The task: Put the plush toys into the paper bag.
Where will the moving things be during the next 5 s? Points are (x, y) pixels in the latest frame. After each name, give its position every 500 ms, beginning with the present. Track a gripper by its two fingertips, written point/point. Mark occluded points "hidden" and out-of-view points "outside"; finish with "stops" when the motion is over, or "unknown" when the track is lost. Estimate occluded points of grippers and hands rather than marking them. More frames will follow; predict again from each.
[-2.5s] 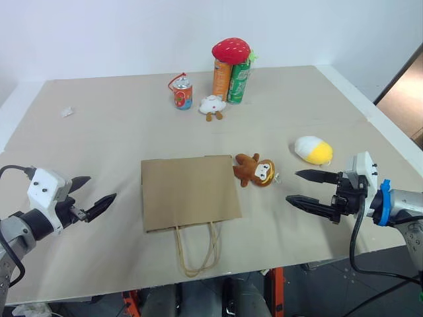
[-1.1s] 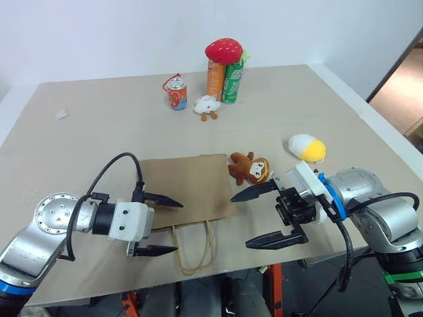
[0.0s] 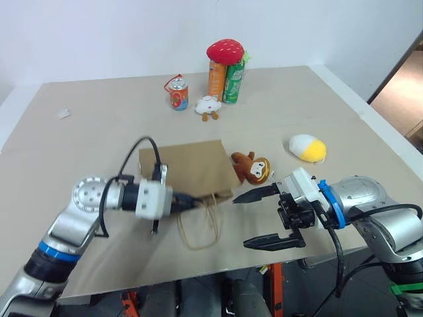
brown paper bag: (188, 176) (191, 165) (193, 162) (195, 165) (198, 160) (195, 157) (192, 153) (191, 151) (191, 151) stops
brown monkey plush: (251, 169) (250, 168) (249, 167) (248, 167) (247, 168) (246, 168) (244, 168) (245, 168) (255, 163) (264, 153) (223, 149)
left gripper: (202, 201)/(200, 204) (207, 164)/(207, 166) (209, 141)/(210, 144) (211, 122)/(212, 125) (214, 92)/(216, 95) (206, 102)/(208, 105) (197, 113)/(200, 115) (192, 120)/(195, 123) (189, 115)/(192, 117) (187, 110)/(189, 112) (187, 106)/(190, 108)
right gripper: (232, 202)/(243, 244) (226, 182)/(228, 197) (216, 173)/(214, 176) (204, 175)/(202, 178) (208, 178)/(206, 181) (233, 166)/(225, 173) (258, 155)/(245, 166) (265, 155)/(247, 168) (268, 153)/(257, 162) (272, 145)/(267, 150) (235, 136)/(229, 145)

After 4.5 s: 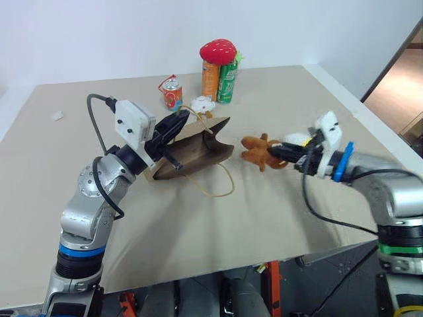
brown monkey plush: (264, 153) (223, 149) (200, 150) (198, 151) (196, 151) (197, 152) (196, 151) (196, 151) (196, 152) (196, 154) (194, 151)
yellow and white plush: (302, 147) (302, 147) (302, 147) (302, 147) (302, 147) (299, 149) (290, 146) (238, 144) (189, 153) (191, 163) (189, 157)
left gripper: (187, 110)/(189, 112) (187, 106)/(190, 108) (189, 104)/(191, 106) stops
right gripper: (272, 145)/(267, 150) (235, 136)/(229, 145) (208, 137)/(201, 146) (238, 115)/(226, 132) (305, 126)/(287, 133) (313, 145)/(291, 149) (301, 139)/(288, 148) (245, 137)/(236, 145) (198, 141)/(189, 153) (210, 135)/(199, 164) (231, 161)/(220, 181)

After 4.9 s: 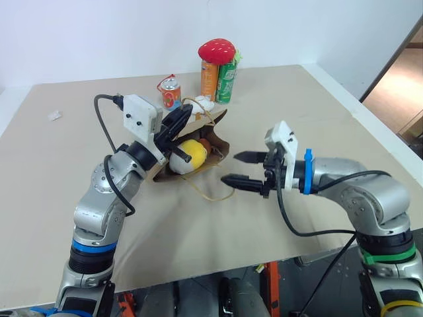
brown paper bag: (188, 149) (188, 151) (206, 159) (222, 168) (207, 155) (208, 156) (217, 152) (226, 154) (228, 154) (227, 154) (225, 155)
brown monkey plush: (194, 151) (195, 152) (219, 157) (228, 166) (218, 149) (218, 152) (224, 149) (229, 150) stops
yellow and white plush: (188, 157) (190, 159) (213, 160) (217, 183) (203, 170) (204, 169) (215, 164) (227, 168) (230, 169) (226, 168) (219, 168)
left gripper: (190, 104)/(192, 106) (190, 102)/(192, 105) (191, 103)/(194, 106) (200, 108)/(202, 111) (192, 101)/(194, 104) (189, 109)/(199, 117) (181, 107)/(206, 126) (179, 109)/(204, 133) (191, 133)/(212, 162) (204, 150)/(223, 181) (213, 149)/(234, 178)
right gripper: (233, 157)/(221, 179) (223, 178)/(216, 187) (245, 155)/(243, 158) (245, 138)/(243, 142) (245, 131)/(243, 134) (237, 129)/(231, 140) (258, 124)/(247, 143) (276, 113)/(267, 138) (262, 161)/(260, 174) (240, 189)/(240, 193) (225, 186)/(224, 190)

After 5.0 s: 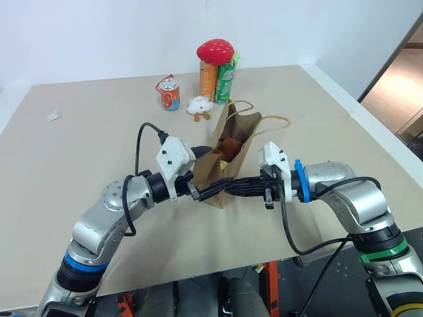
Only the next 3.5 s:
brown paper bag: (225, 155) (223, 154) (221, 153) (215, 156) (213, 167) (219, 196) (217, 202) (215, 202)
brown monkey plush: (227, 151) hidden hidden hidden hidden hidden (227, 203) (227, 203)
yellow and white plush: (219, 168) hidden hidden hidden hidden hidden (190, 209) (190, 209)
left gripper: (213, 149)/(234, 178) (213, 150)/(225, 167) (213, 151)/(217, 155) (201, 151)/(204, 154) (190, 157)/(193, 161) (189, 180)/(193, 185) (187, 152)/(189, 175) (159, 147)/(167, 165)
right gripper: (225, 186)/(224, 190) (222, 184)/(220, 188) (218, 182)/(217, 186) (240, 164)/(241, 188) (261, 143)/(265, 179) (272, 136)/(276, 172) (273, 137)/(277, 173) (281, 132)/(279, 160)

